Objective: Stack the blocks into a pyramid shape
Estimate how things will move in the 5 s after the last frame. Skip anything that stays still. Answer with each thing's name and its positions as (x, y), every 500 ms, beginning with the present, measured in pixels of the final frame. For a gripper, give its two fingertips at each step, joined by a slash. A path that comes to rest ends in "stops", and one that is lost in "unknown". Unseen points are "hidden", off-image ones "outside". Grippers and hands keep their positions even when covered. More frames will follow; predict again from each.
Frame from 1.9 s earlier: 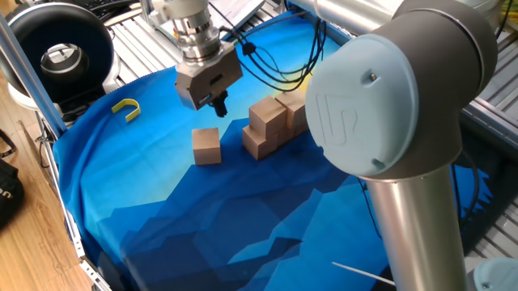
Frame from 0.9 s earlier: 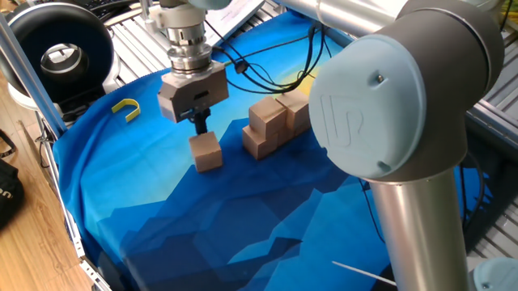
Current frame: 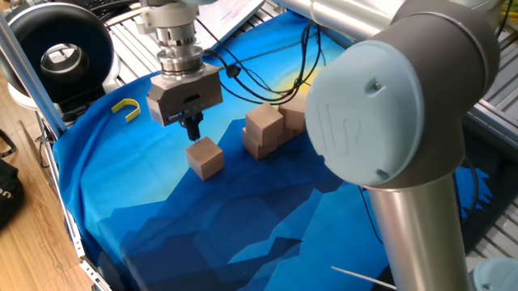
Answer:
gripper: (193, 138)/(196, 137) (205, 104)/(208, 102) (207, 89)/(210, 87) (201, 105)/(204, 103) (182, 82)/(184, 80) (164, 67)/(167, 65) (161, 64)/(164, 62) (164, 93)/(167, 92) (171, 113)/(174, 112) stops

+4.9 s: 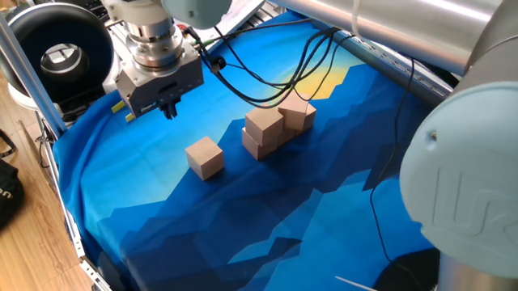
gripper: (169, 114)/(172, 112) (183, 130)/(186, 128) (197, 154)/(200, 152) (213, 155)/(216, 153) (218, 137)/(221, 135) (185, 104)/(188, 103) (179, 102)/(182, 100) (174, 103)/(177, 102) (172, 107)/(175, 106) (196, 118)/(199, 117) (211, 126)/(214, 125)

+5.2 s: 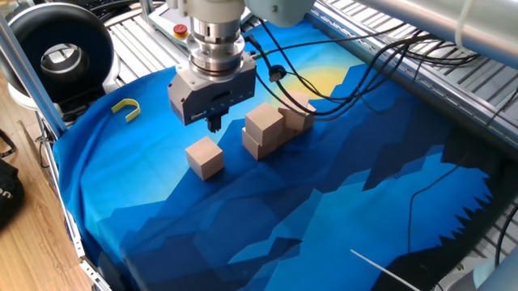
gripper: (212, 127)/(215, 125) (210, 120)/(213, 119) (220, 137)/(223, 136) (220, 139)/(224, 138) (194, 136)/(237, 115) (190, 130)/(235, 108) (199, 127)/(227, 114) (199, 137)/(228, 124) (221, 133)/(224, 132) (225, 140)/(229, 139) (213, 132)/(216, 131)

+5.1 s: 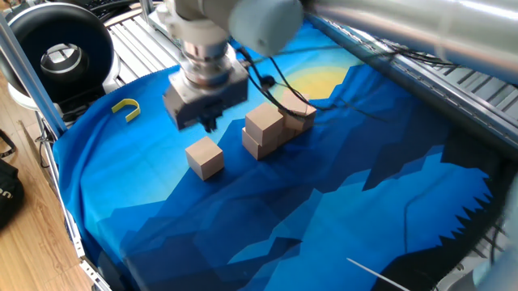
gripper: (210, 129)/(213, 127) (184, 119)/(201, 111) (187, 133)/(212, 117) (174, 148)/(214, 121) (181, 154)/(212, 132) (184, 164)/(216, 141) (190, 160)/(213, 143) (190, 157)/(214, 140) (199, 149)/(207, 144) (199, 147)/(202, 145) (197, 148)/(208, 142)

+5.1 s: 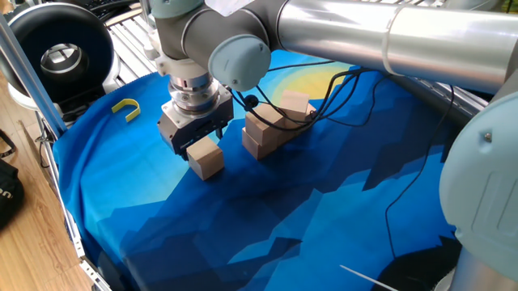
wooden cube: (205, 158) (205, 157) (207, 157) (206, 158) (206, 162) (217, 172) (221, 176) (228, 182) (236, 190) (244, 198) (255, 204)
gripper: (194, 150)/(210, 140) (197, 148)/(205, 143) (198, 148)/(207, 143) (201, 146)/(203, 145) (201, 148)/(204, 147) (212, 161)/(215, 159) (218, 167)/(222, 165) (217, 164)/(220, 162) (216, 166)/(219, 164) (237, 183)/(240, 181) (258, 194)/(261, 193)

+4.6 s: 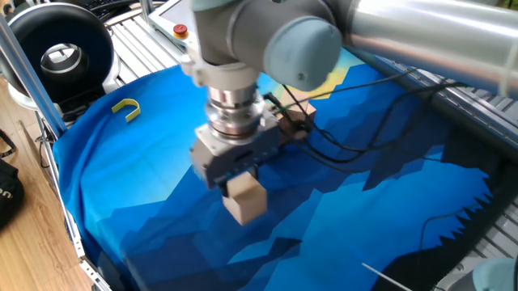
wooden cube: (244, 198) (258, 206) (271, 213) (272, 212) (271, 206) (269, 201) (268, 199) (264, 197) stops
gripper: (239, 185)/(242, 183) (260, 195)/(263, 193) (268, 201)/(271, 199) (268, 206)/(271, 204) (266, 198)/(269, 196) (264, 187)/(267, 186) (256, 190)/(273, 181) (248, 190)/(275, 175) (237, 183)/(264, 169) (237, 136)/(240, 135) (258, 105)/(260, 103)

